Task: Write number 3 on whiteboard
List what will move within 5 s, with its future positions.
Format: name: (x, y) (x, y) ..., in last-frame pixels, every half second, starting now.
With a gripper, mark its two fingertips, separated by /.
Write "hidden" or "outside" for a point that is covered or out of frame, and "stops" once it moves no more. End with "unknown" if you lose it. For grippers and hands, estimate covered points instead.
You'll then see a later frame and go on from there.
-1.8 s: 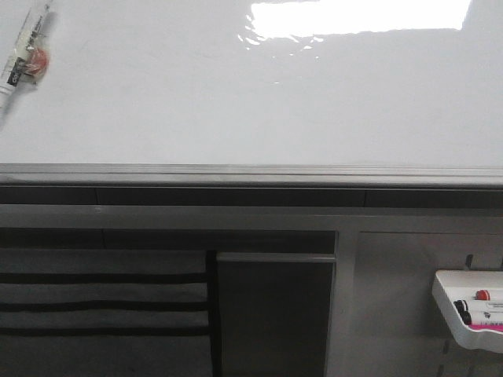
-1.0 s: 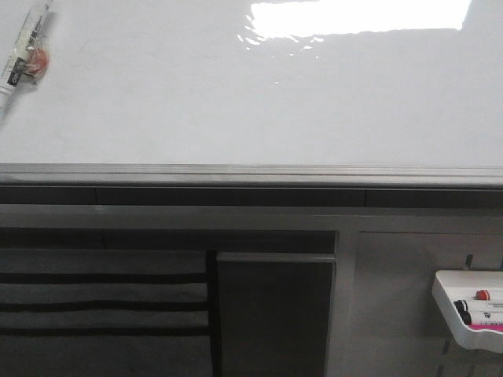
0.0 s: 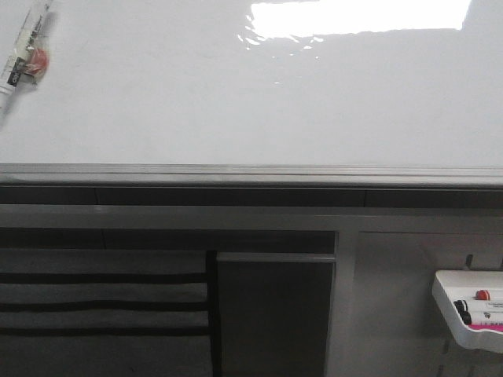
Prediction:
left gripper: outside outside outside outside outside outside outside outside (32, 82)/(5, 47) (44, 87)/(16, 52) (39, 81)/(12, 58)

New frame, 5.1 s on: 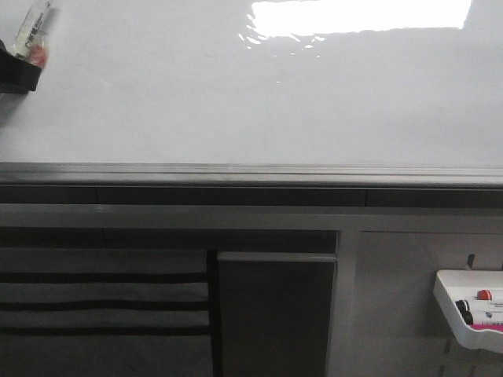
white marker with taped red magnet: (23, 49) (64, 41) (176, 11) (183, 4) (185, 3) (184, 4) hidden (340, 2) (344, 11) (302, 32) (316, 52)
left gripper: (38, 80)/(11, 60) (60, 79)/(44, 53) (160, 64)/(141, 35) (169, 53)/(149, 25) (171, 51)/(151, 24) (169, 52)/(150, 24) outside outside outside outside outside
right gripper: outside (495, 11)/(501, 3) (364, 5)/(374, 0) outside outside outside outside outside outside (310, 14)/(327, 17) (322, 38)/(339, 41)

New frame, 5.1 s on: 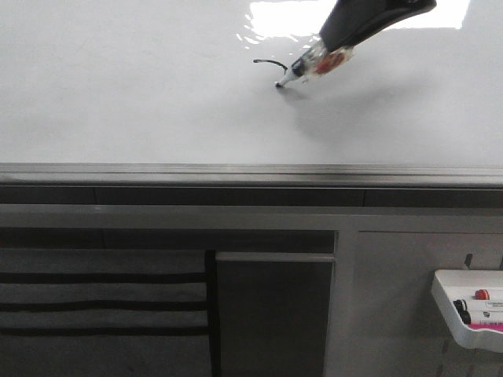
white marker with taped red magnet: (318, 57) (293, 81) (279, 86) (302, 26) (298, 25) (297, 23) (297, 23) (201, 24) (78, 41) (45, 53) (43, 56)
left gripper: outside outside outside (50, 71)/(72, 25) (240, 104)/(236, 58) (278, 89)/(270, 49) (286, 86)/(273, 48) (198, 72)/(182, 43) (84, 82)/(74, 40) (62, 95)/(50, 43) outside
right gripper: (325, 42)/(341, 46) (298, 68)/(315, 69) (291, 73)/(308, 71) (348, 12)/(365, 5) (349, 11)/(364, 4) (348, 8)/(362, 3) (349, 13)/(364, 6) outside outside outside outside

